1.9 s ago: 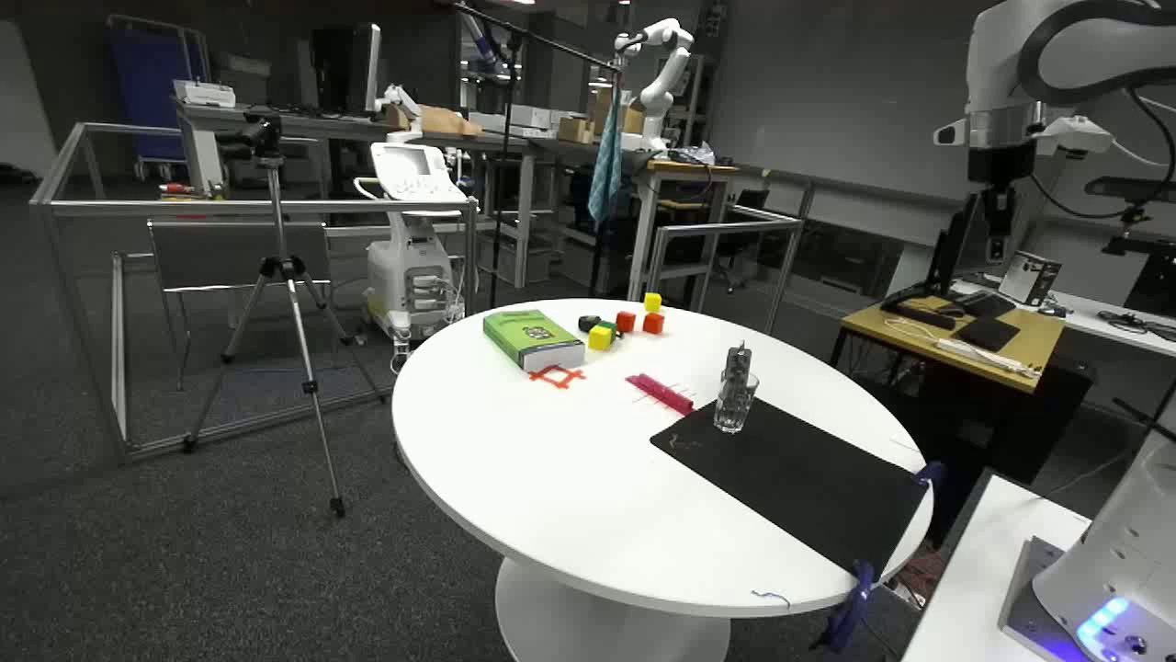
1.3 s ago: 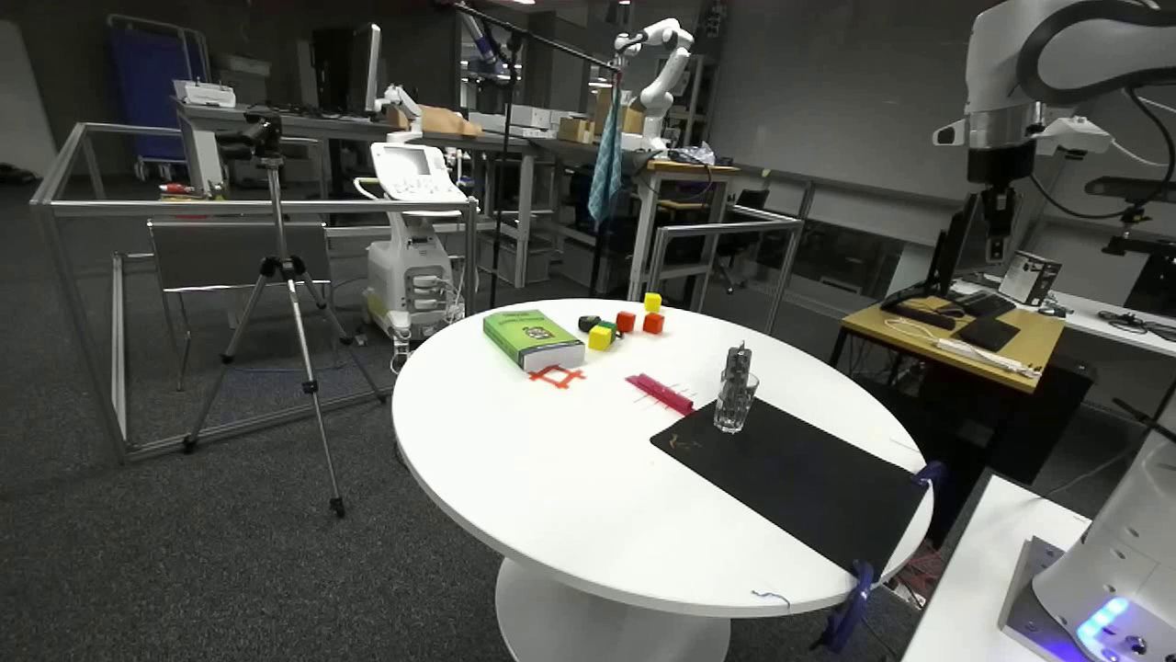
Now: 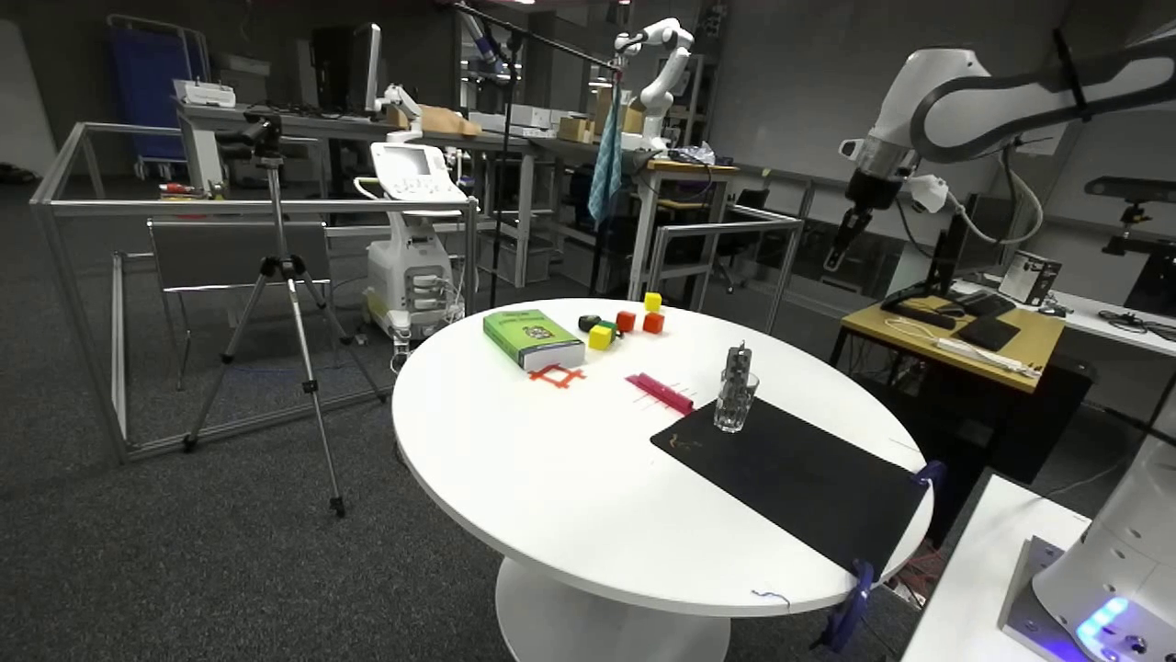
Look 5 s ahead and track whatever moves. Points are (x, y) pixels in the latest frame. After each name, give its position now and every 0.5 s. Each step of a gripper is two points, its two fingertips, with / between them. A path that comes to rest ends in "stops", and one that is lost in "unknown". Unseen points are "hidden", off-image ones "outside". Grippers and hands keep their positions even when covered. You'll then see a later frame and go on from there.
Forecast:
gripper: (839, 256)/(829, 269) (830, 274)/(820, 289) (778, 279)/(764, 285) (749, 289)/(734, 299) (745, 295)/(724, 307) (737, 305)/(721, 318) (745, 315)/(742, 332) (748, 315)/(747, 334) (743, 322)/(754, 343) (748, 330)/(764, 350) (750, 336)/(762, 351)

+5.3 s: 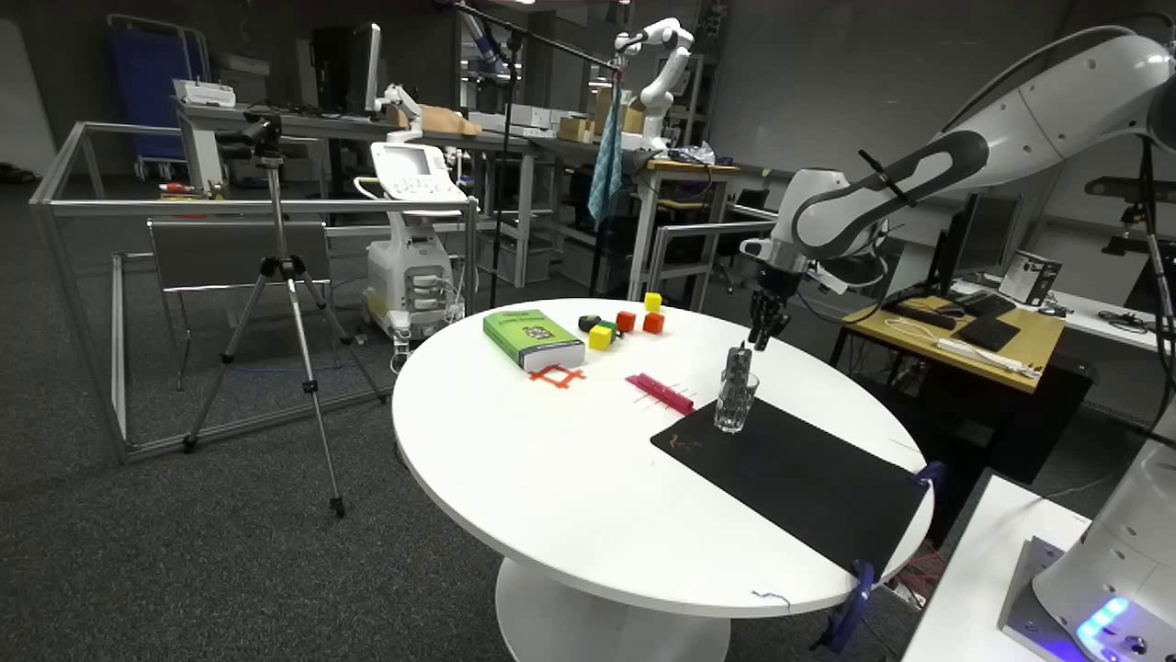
small metal scissors: (735, 386) (735, 386) (735, 386) (735, 386) (735, 386) (734, 382) (732, 377) (730, 372) (731, 365) (737, 341) (768, 323)
gripper: (752, 341)/(758, 350) (755, 346)/(755, 346) (750, 338)/(758, 348) (746, 327)/(762, 347) (738, 329)/(753, 349) (735, 338)/(745, 351) (737, 344)/(738, 346) (736, 341)/(736, 342) (736, 337)/(736, 337) (740, 303)/(740, 303) (775, 275)/(774, 276)

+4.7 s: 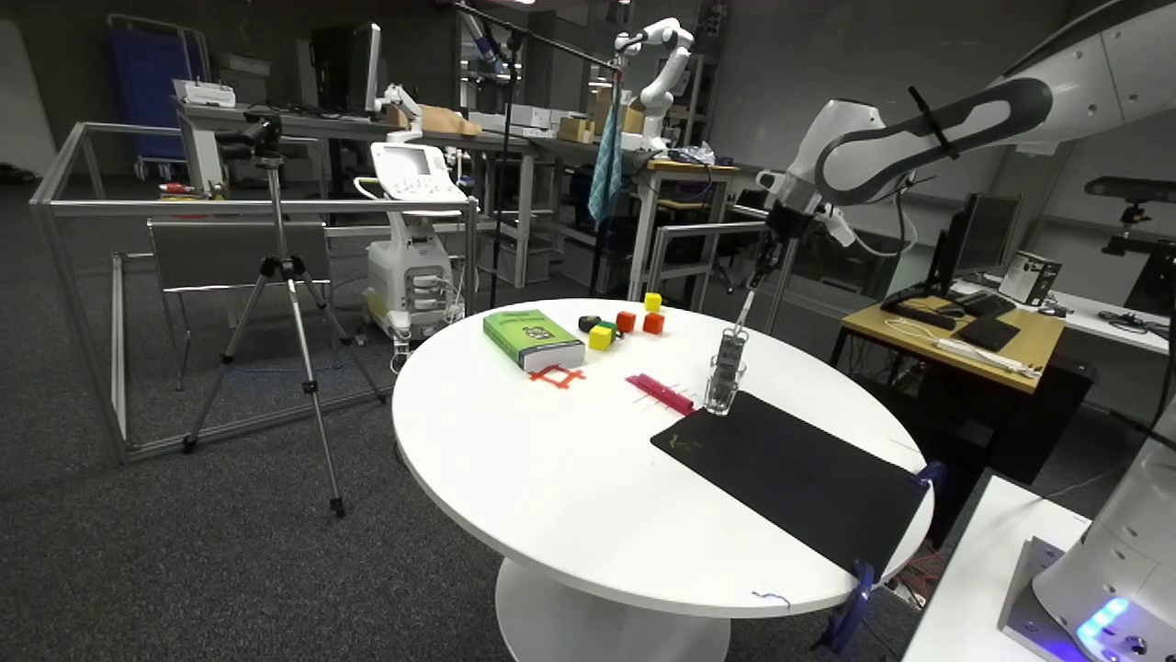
small metal scissors: (741, 326) (791, 321) (805, 325) (809, 334) (810, 344) (791, 334) (787, 339) (775, 356) (774, 368) (774, 375) (778, 394)
gripper: (751, 286)/(751, 286) (798, 279)/(798, 279) (810, 289)/(810, 289) (816, 300)/(815, 300) (811, 308)/(811, 307) (799, 300)/(799, 300) (797, 306)/(797, 305) (785, 324)/(785, 323) (783, 338)/(783, 337) (783, 342)/(782, 342) (785, 362)/(785, 361)

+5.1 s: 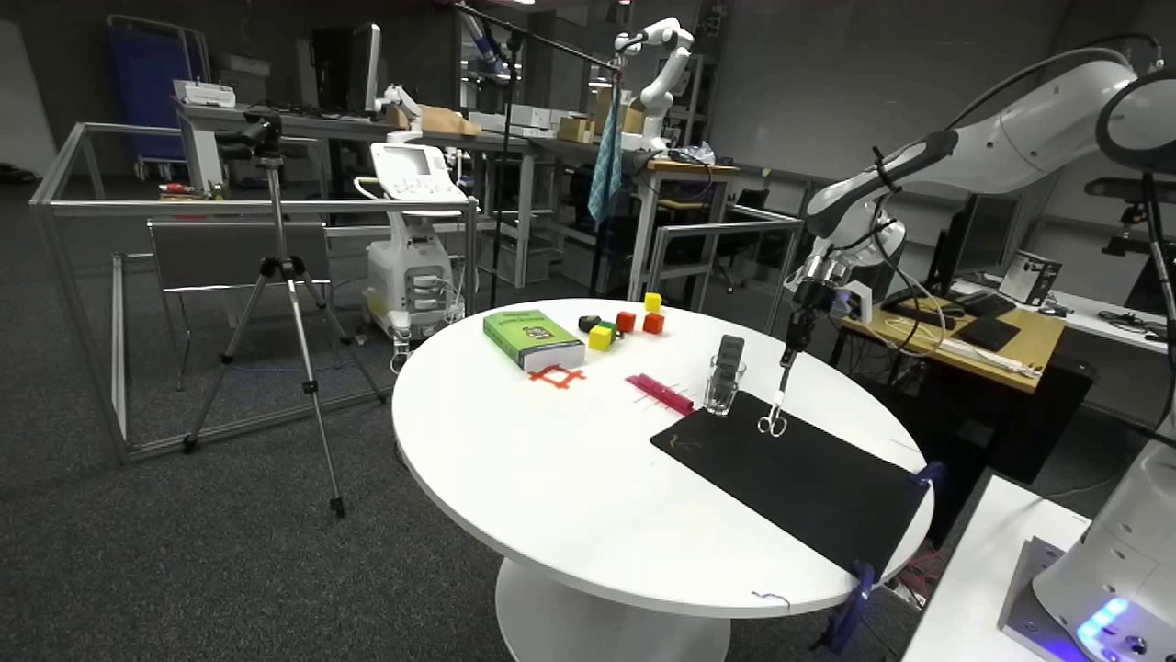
small metal scissors: (779, 399) (769, 415) (758, 423) (755, 427) (753, 433) stops
gripper: (786, 368)/(785, 368) (774, 384)/(774, 384) (762, 390)/(762, 390) (766, 392)/(762, 388) (775, 387)/(767, 386) (796, 387)/(797, 399) (816, 381)/(827, 397) (825, 382)/(851, 396) (818, 385)/(844, 399) (796, 407)/(828, 420) (787, 416)/(829, 425)

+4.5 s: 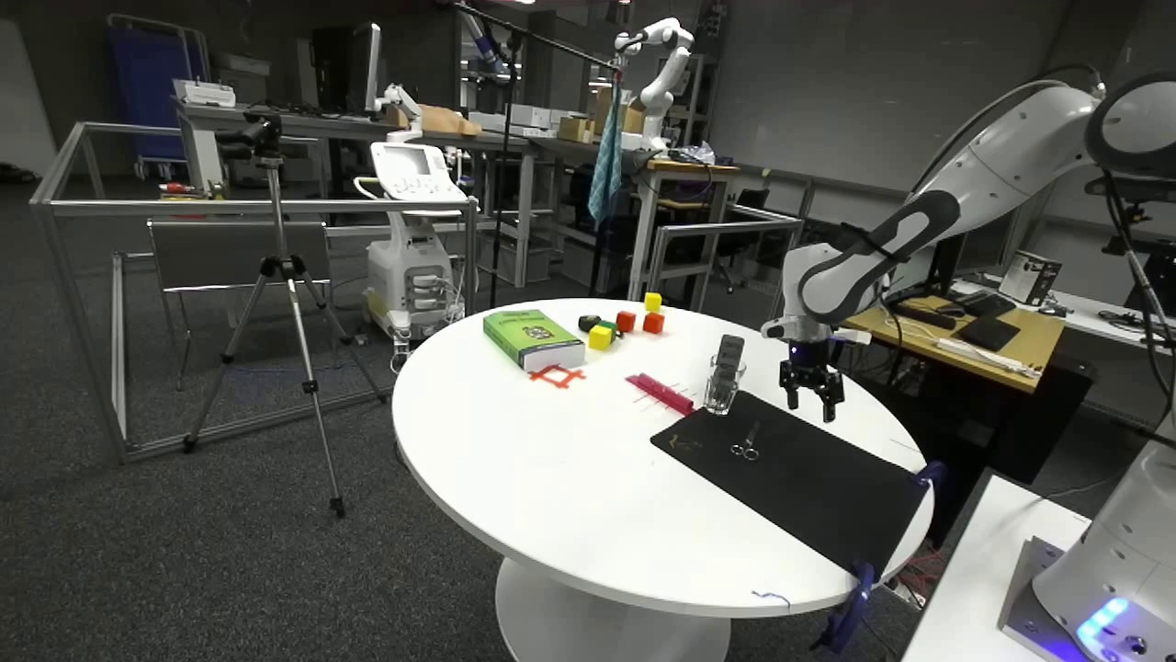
gripper: (795, 408)/(827, 421) (786, 416)/(828, 425) (786, 420)/(829, 428) (770, 427)/(816, 435) (748, 416)/(791, 432) (748, 416)/(792, 432) (744, 417)/(787, 433) (735, 416)/(777, 432) (731, 431)/(773, 446) stops

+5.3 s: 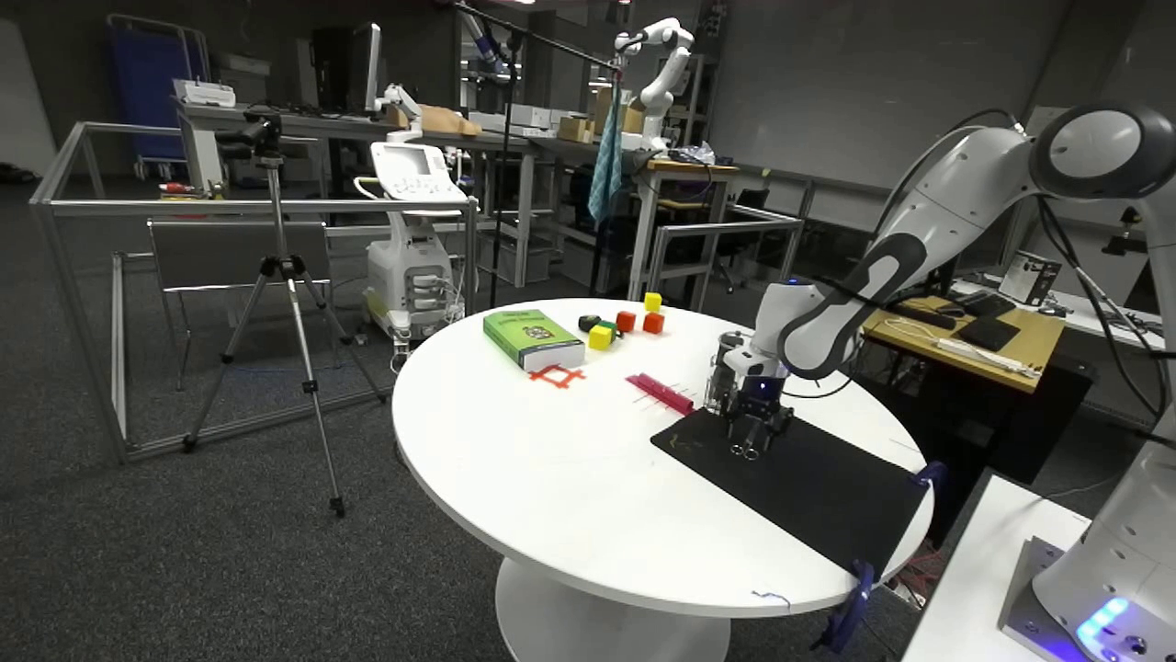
small metal scissors: (750, 441) (742, 440) (740, 442) (738, 444) (741, 436) (743, 416) (741, 382) (751, 356) (752, 347) (736, 321) (714, 290)
gripper: (730, 437)/(762, 448) (737, 438)/(745, 441) (737, 438)/(744, 441) (733, 444)/(740, 447) (738, 435)/(745, 438) (742, 416)/(749, 420) (734, 381)/(741, 385) (748, 355)/(755, 358) (748, 355)/(755, 358) (728, 324)/(735, 328) (714, 283)/(720, 286)

